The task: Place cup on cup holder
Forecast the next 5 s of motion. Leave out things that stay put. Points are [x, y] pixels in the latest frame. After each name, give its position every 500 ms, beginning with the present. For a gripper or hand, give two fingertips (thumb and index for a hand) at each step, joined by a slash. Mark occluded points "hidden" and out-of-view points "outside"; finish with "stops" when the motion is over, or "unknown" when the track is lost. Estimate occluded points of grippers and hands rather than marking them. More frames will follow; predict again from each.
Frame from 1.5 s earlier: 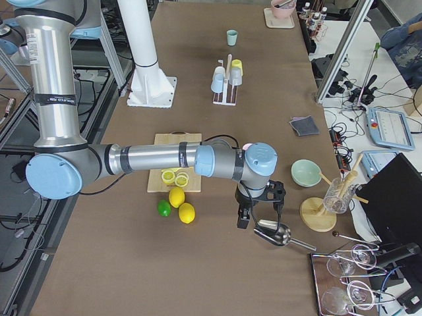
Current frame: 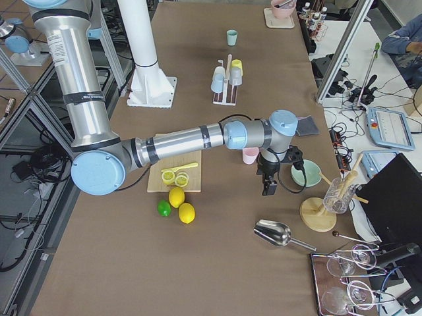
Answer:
seated person's hand: [420, 45]/[421, 49] [420, 46]/[421, 50] [420, 47]/[421, 50] [421, 48]/[421, 52] [421, 50]/[421, 54] [421, 53]/[421, 56] stops
robot's left gripper: outside outside outside outside [236, 1]/[236, 8] [241, 11]/[239, 17] [251, 16]/[249, 22] [250, 25]/[247, 31] [244, 30]/[241, 37] [240, 34]/[237, 40] [241, 35]/[237, 41]
robot's right gripper: [259, 176]/[265, 195] [257, 160]/[264, 177] [256, 145]/[268, 158] [253, 137]/[270, 146] [248, 134]/[266, 138] [245, 131]/[262, 134] [240, 139]/[257, 142] [238, 141]/[255, 143] [235, 146]/[252, 146] stops

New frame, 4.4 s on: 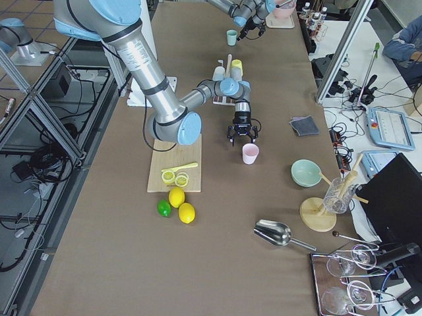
mint green cup: [231, 38] [231, 38] [231, 38] [231, 38] [231, 38] [231, 38] [231, 38] [231, 37] [231, 34] [230, 31] [230, 25]
robot's left gripper: [240, 34]/[237, 40] [241, 35]/[237, 41] [239, 36]/[236, 42] [237, 37]/[233, 43] [235, 38]/[231, 44] [234, 38]/[230, 44] [233, 38]/[229, 44] [233, 38]/[229, 43] [232, 39]/[229, 43] [231, 32]/[227, 35] [234, 24]/[231, 28]
robot's right gripper: [234, 147]/[251, 147] [235, 149]/[252, 148] [237, 149]/[254, 149] [241, 149]/[259, 149] [243, 150]/[261, 150] [243, 152]/[260, 151] [243, 153]/[260, 153] [242, 155]/[259, 156] [242, 157]/[259, 157] stops

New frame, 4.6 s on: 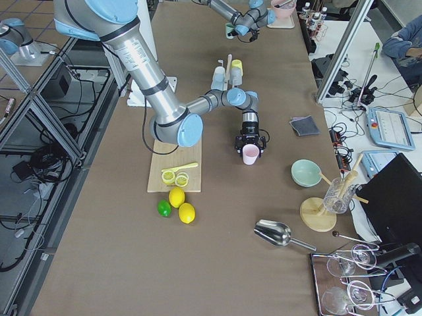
pink cup: [251, 154] [251, 154] [251, 153] [252, 153] [256, 150] [256, 145] [256, 138] [257, 133] [257, 129] [259, 128] [261, 122]
mint green cup: [230, 31] [230, 24] [230, 17] [230, 10] [236, 15] [238, 13] [238, 9] [237, 11] [234, 17] [230, 26] [220, 32]
seated person's hand: [418, 51]/[421, 55] [417, 49]/[421, 53] [417, 47]/[420, 52] [416, 46]/[420, 51] [418, 34]/[421, 33] [419, 33]/[421, 33] [420, 33]/[421, 35] [420, 35]/[421, 37] [420, 37]/[421, 39] [420, 39]/[421, 42] [420, 40]/[421, 44]
robot's left gripper: [231, 31]/[227, 34] [234, 23]/[231, 26] [233, 12]/[228, 15] [233, 10]/[228, 14] [238, 16]/[232, 20] [245, 17]/[240, 20] [245, 11]/[239, 12] [245, 7]/[237, 7] [240, 18]/[232, 18] [238, 24]/[230, 25] [223, 31]/[216, 34]
robot's right gripper: [241, 158]/[259, 158] [241, 159]/[259, 159] [241, 160]/[258, 160] [245, 159]/[258, 159] [248, 158]/[262, 158] [248, 150]/[262, 152] [249, 142]/[262, 146] [249, 131]/[262, 136] [251, 127]/[264, 130] [253, 126]/[266, 129] [254, 119]/[267, 122]

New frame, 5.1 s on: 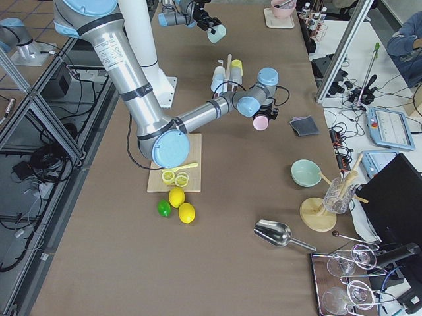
pink cup: [261, 120] [263, 109] [264, 98] [261, 88] [259, 77] [253, 71] [246, 65] [241, 66] [238, 70] [234, 74] [233, 76]
mint green cup: [216, 34] [219, 36] [221, 39] [221, 43] [222, 47] [222, 48] [222, 49] [222, 50] [223, 52] stops
robot's left gripper: [222, 29]/[215, 32] [224, 29]/[218, 32] [226, 35]/[220, 39] [226, 39]/[220, 43] [227, 43]/[221, 48] [227, 46]/[221, 51] [227, 46]/[221, 50] [227, 46]/[222, 51] [228, 47]/[222, 52] stops
robot's right gripper: [254, 118]/[267, 120] [256, 108]/[269, 110] [258, 98]/[271, 99] [256, 85]/[269, 86] [253, 73]/[266, 75] [253, 59]/[265, 63] [241, 57]/[253, 60] [238, 60]/[250, 63] [234, 63]/[246, 66] [232, 66]/[243, 69] [232, 67]/[244, 70]

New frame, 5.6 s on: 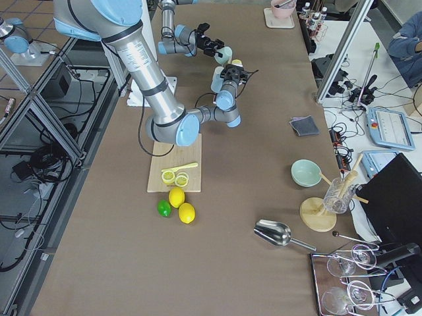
mint green cup: [224, 55] [223, 57] [222, 61] [220, 64] stops
robot's left gripper: [228, 51]/[223, 56] [228, 52]/[222, 57] [228, 51]/[221, 58] [230, 47]/[222, 55] [242, 32]/[233, 39] [259, 29]/[250, 37] [272, 21]/[266, 30] [264, 17]/[262, 27] [253, 11]/[254, 20] [242, 6]/[244, 14] [236, 3]/[238, 8]
robot's right gripper: [231, 68]/[243, 71] [227, 68]/[242, 73] [228, 69]/[243, 73] [236, 66]/[252, 71] [251, 69]/[266, 77] [265, 80]/[277, 91] [279, 110]/[285, 126] [272, 164]/[269, 181] [236, 202]/[233, 222] [226, 219]/[227, 243] [242, 205]/[240, 228]

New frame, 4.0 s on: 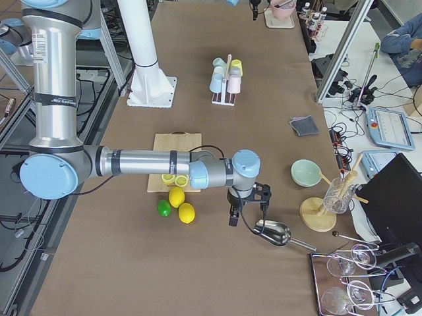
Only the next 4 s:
seated person's hand: [419, 43]/[421, 47] [419, 43]/[421, 48] [419, 44]/[421, 48] [419, 44]/[421, 48] [397, 49]/[393, 53] outside outside outside outside
robot's left gripper: [253, 10]/[253, 20] [242, 6]/[243, 13] [236, 2]/[238, 7] outside/[236, 5] outside/[235, 4] outside/[232, 5] stops
robot's right gripper: [235, 204]/[232, 225] [227, 219]/[227, 242] [242, 205]/[240, 228] [245, 202]/[245, 224] [246, 201]/[245, 222] stops

